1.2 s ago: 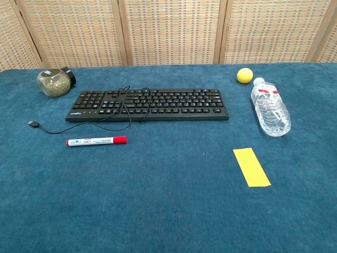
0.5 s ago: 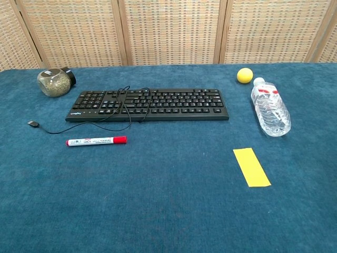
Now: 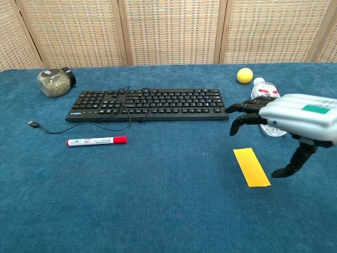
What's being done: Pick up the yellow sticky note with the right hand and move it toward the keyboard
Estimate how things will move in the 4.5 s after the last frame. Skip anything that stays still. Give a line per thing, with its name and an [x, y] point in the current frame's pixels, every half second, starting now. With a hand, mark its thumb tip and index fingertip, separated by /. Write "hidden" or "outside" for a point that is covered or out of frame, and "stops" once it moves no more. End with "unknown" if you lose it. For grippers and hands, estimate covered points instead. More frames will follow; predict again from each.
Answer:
yellow sticky note: [252, 167] [252, 167] [252, 167] [251, 166] [251, 166] [251, 166] [249, 165] [248, 164] [238, 146] [214, 121]
right robot hand: [273, 175]/[232, 134] [264, 189]/[226, 153] [258, 189]/[222, 156] [255, 175]/[222, 143] [263, 177]/[229, 145] [264, 181]/[242, 160] [261, 176]/[253, 168] [258, 172]/[252, 168] [239, 142]/[233, 137] [210, 109]/[205, 104]

